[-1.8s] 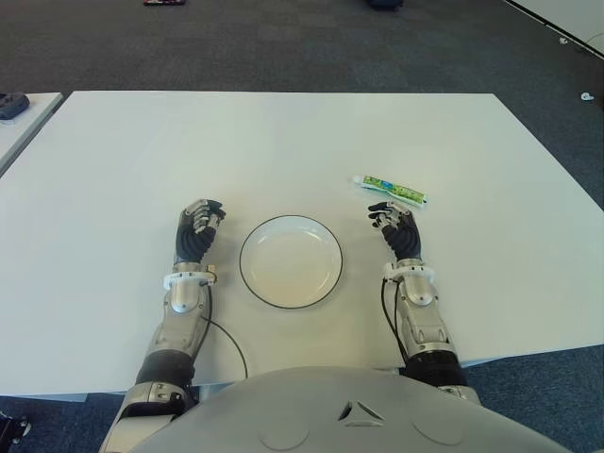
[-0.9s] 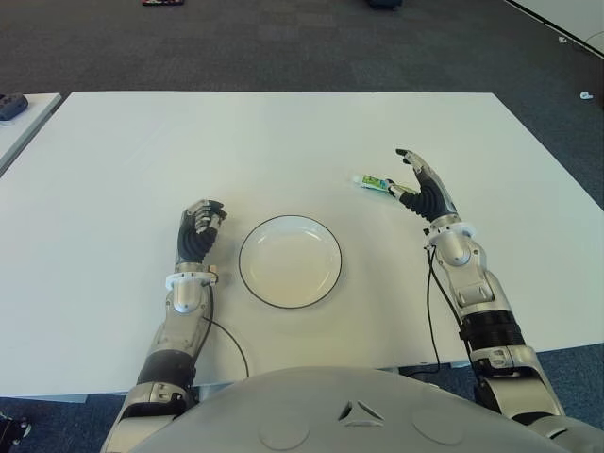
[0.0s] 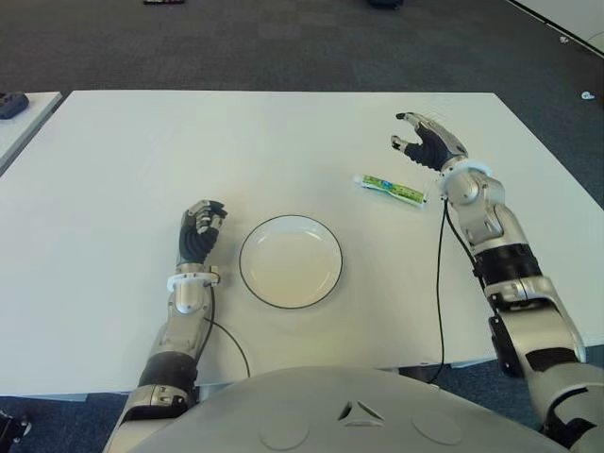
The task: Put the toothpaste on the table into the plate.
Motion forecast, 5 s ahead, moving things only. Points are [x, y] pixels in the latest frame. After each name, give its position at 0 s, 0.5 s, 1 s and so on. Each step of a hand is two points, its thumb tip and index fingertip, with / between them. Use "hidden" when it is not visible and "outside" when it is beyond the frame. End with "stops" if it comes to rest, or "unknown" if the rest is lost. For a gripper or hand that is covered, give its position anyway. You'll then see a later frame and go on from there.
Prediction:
left robot hand: [208, 210]/[223, 206] [208, 211]/[223, 208] [208, 212]/[223, 208] [207, 213]/[222, 209] [206, 214]/[221, 209] [206, 213]/[220, 207] [204, 213]/[218, 207] [200, 214]/[214, 209] [197, 216]/[210, 211] stops
right robot hand: [394, 138]/[396, 116] [392, 133]/[393, 114] [382, 151]/[383, 134] [375, 171]/[374, 154] [379, 179]/[375, 162] [371, 191]/[369, 174] [370, 198]/[368, 179] [369, 199]/[369, 180] [370, 198]/[371, 179] [374, 195]/[376, 178] [377, 193]/[381, 176]

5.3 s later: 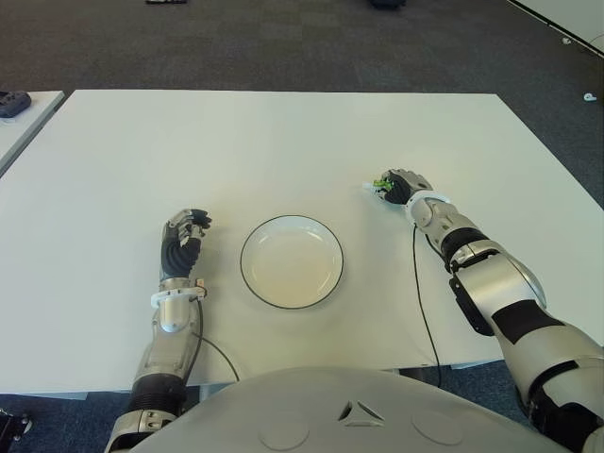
green toothpaste tube: [400, 193] [399, 193] [399, 193] [384, 169] [367, 152] [343, 158] [319, 201] [304, 243] [302, 258] [303, 259] [303, 263]
right robot hand: [378, 193]/[382, 176] [377, 193]/[381, 178] [377, 193]/[382, 176] [364, 170]/[367, 153] [347, 155]/[347, 137] [326, 165]/[320, 144] [305, 213]/[293, 194] [291, 258]/[276, 240] [288, 272]/[272, 257] [290, 274]/[274, 259] [296, 282]/[258, 246]

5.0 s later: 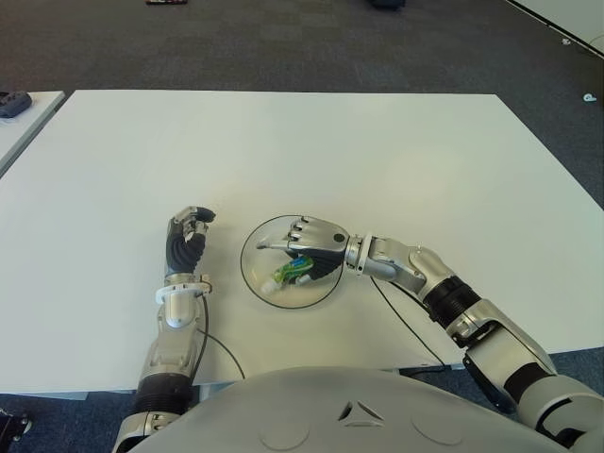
right robot hand: [296, 282]/[258, 246] [290, 270]/[261, 229] [297, 257]/[267, 212] [316, 241]/[289, 185] [343, 218]/[333, 151] [352, 190]/[365, 154] [364, 186]/[383, 174] [378, 193]/[387, 188] [382, 202]/[381, 195] [381, 209]/[375, 201] [379, 211]/[374, 202]

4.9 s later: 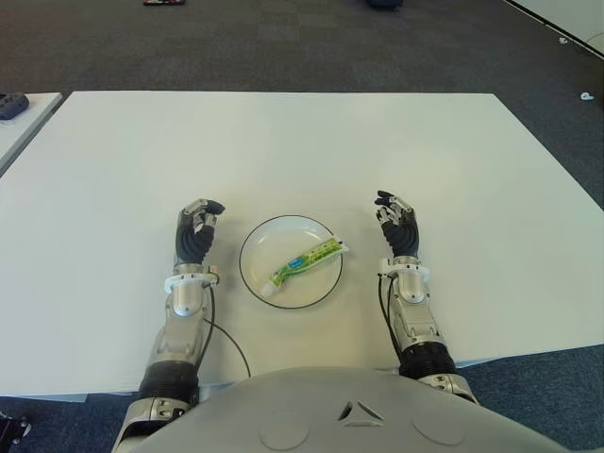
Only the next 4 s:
left robot hand: [205, 210]/[224, 209] [205, 210]/[224, 210] [205, 211]/[224, 210] [204, 213]/[223, 211] [203, 215]/[221, 212] [202, 220]/[219, 217] stops
right robot hand: [380, 210]/[375, 201] [375, 216]/[370, 208] [368, 219]/[361, 209] [368, 218]/[361, 209] [368, 217]/[360, 210] [370, 216]/[361, 210] [374, 214]/[365, 207] stops

